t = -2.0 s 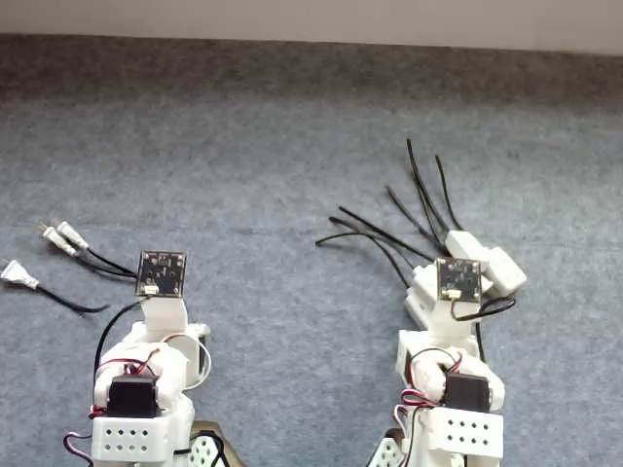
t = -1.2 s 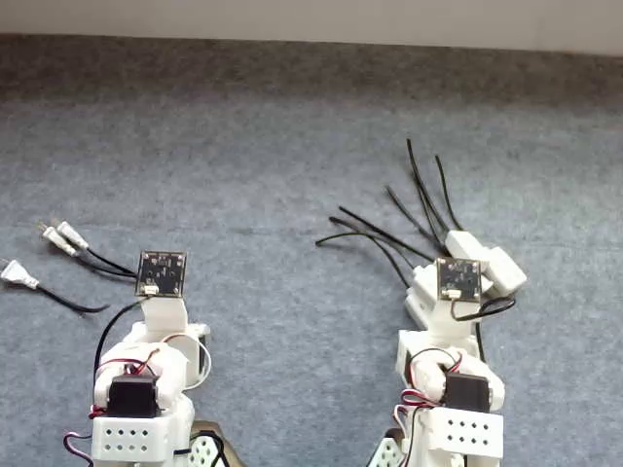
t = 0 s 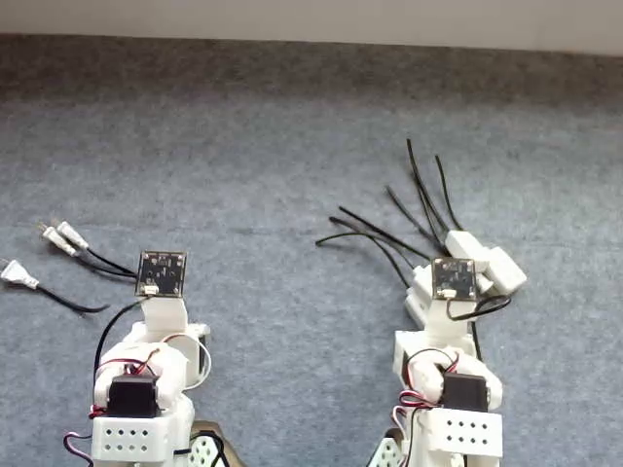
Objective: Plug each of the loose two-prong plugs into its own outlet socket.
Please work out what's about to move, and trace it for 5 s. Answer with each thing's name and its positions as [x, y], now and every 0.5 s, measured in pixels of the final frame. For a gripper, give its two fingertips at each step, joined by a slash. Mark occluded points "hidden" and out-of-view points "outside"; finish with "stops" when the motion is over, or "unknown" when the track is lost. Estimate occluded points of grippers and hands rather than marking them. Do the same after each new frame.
white outlet socket with black cord: [431, 283] [431, 283] [431, 283] [431, 283] [431, 283] [431, 283] [431, 283] [431, 283] [430, 283] [426, 272] [409, 256]
right gripper: [427, 336]/[435, 336] [427, 277]/[436, 277] [446, 241]/[455, 241] [431, 248]/[456, 238] [422, 281]/[454, 261] [422, 298]/[453, 271] [422, 295]/[450, 267] [423, 295]/[449, 267] [422, 303]/[445, 274] [414, 289]/[440, 269] [396, 266]/[423, 255]

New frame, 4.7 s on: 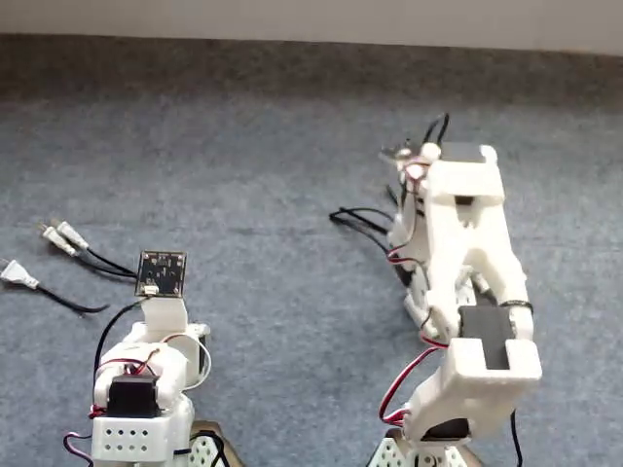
white outlet socket with black cord: [424, 268] [399, 248] [374, 228] [349, 208] [332, 225] [315, 242] [298, 259] stops
left gripper: [173, 333]/[181, 333] [173, 333]/[181, 333] [173, 333]/[181, 333] [173, 333]/[181, 333] [173, 333]/[188, 331] [173, 333]/[195, 330] [173, 333]/[201, 329] [173, 333]/[201, 329] [173, 333]/[201, 329] [175, 332]/[205, 330] [180, 331]/[214, 332]
right gripper: [411, 282]/[438, 267] [386, 256]/[414, 248] [361, 229]/[389, 230] [336, 202]/[365, 211] [317, 214]/[350, 224] [299, 226]/[335, 238] [280, 237]/[320, 251] [327, 160]/[369, 165] [391, 117]/[422, 122] [425, 120]/[438, 130] [470, 123]/[481, 128]

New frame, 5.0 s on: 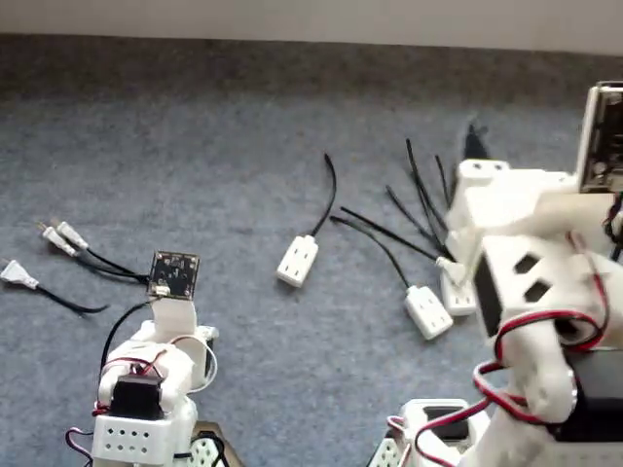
left gripper: [180, 331]/[214, 332] [179, 311]/[222, 314] [160, 265]/[213, 264] [124, 229]/[180, 213] [81, 231]/[130, 199] [61, 238]/[105, 203] [60, 240]/[103, 210] [59, 241]/[103, 213] [60, 241]/[104, 217] [60, 241]/[104, 220] [67, 237]/[103, 221]
right gripper: [470, 123]/[481, 128] [514, 91]/[522, 101] [495, 82]/[503, 92] [462, 85]/[471, 96] [438, 87]/[448, 98] [426, 88]/[436, 99] stops

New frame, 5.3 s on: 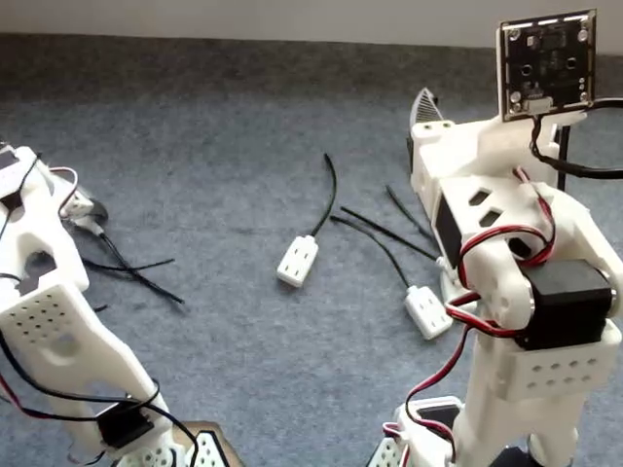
white two-prong plug with black cord: [90, 226] [88, 227] [130, 220] [158, 207] [186, 195] [216, 228] [244, 205] [262, 202] hidden hidden hidden
left gripper: [78, 231]/[103, 222] [78, 232]/[100, 225] [123, 228]/[139, 225] [152, 210]/[167, 213] [182, 192]/[195, 202] [212, 224]/[225, 234] [238, 208]/[257, 213] [255, 210]/[273, 214] [261, 218]/[276, 222] [269, 223]/[283, 228] [277, 228]/[293, 234]
right gripper: [425, 88]/[435, 98] [425, 88]/[435, 98] [424, 89]/[434, 99] [424, 89]/[434, 99] [424, 89]/[434, 99] [421, 92]/[431, 102] [404, 108]/[415, 117] [323, 174]/[346, 164] [229, 241]/[263, 199] [231, 232]/[260, 201] [246, 202]/[255, 198]

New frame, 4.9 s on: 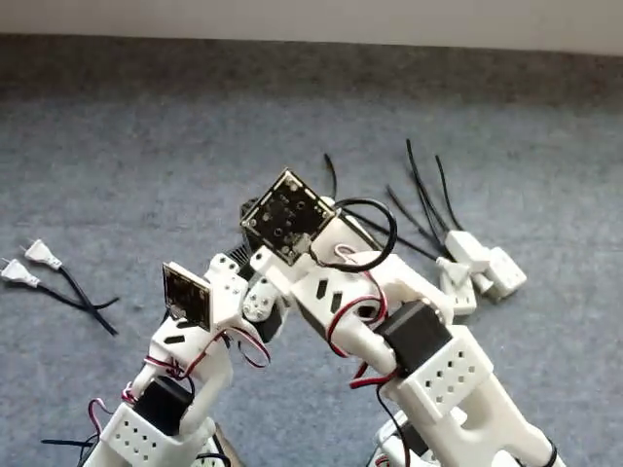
white two-prong plug with black cord: hidden hidden [288, 206] [282, 200] [275, 191] [261, 181] [250, 186] [253, 209] [279, 233] [295, 249] [295, 252]
left gripper: [277, 229]/[293, 234] [276, 227]/[293, 233] [279, 215]/[295, 220] [274, 203]/[289, 208] [266, 196]/[282, 201] [247, 189]/[265, 193] [237, 191]/[255, 194] [245, 206]/[261, 210] [272, 228]/[287, 233] [288, 243]/[303, 249] [289, 246]/[303, 252]
right gripper: [243, 204]/[253, 200] [255, 194]/[264, 190] [269, 162]/[278, 160] [280, 143]/[288, 141] [288, 139]/[296, 137] [312, 141]/[319, 140] [327, 141]/[334, 141] [325, 139]/[333, 138] [324, 136]/[332, 135] [325, 134]/[333, 132] [334, 130]/[342, 129]

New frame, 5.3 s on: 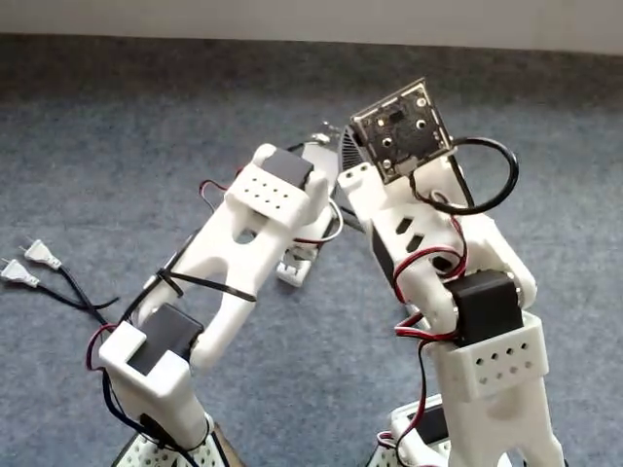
white outlet socket with black cord: [298, 259] [298, 259] [298, 259] [298, 259] [298, 259] [298, 259] [301, 252] [312, 209] [327, 126] [320, 88] [295, 105]
left gripper: [289, 245]/[304, 251] [290, 250]/[305, 255] [290, 255]/[307, 262] [290, 258]/[314, 273] [286, 257]/[325, 278] [278, 259]/[316, 278] [282, 259]/[314, 275] [295, 217]/[324, 227] [312, 134]/[342, 142] [305, 94]/[334, 100] [280, 108]/[306, 114]
right gripper: [347, 125]/[354, 125] [347, 125]/[354, 125] [347, 125]/[354, 125] [347, 125]/[354, 125] [347, 125]/[354, 125] [347, 125]/[354, 125] [347, 125]/[354, 125] [374, 115]/[382, 115] [444, 89]/[452, 90] [487, 73]/[495, 75] [488, 72]/[496, 75]

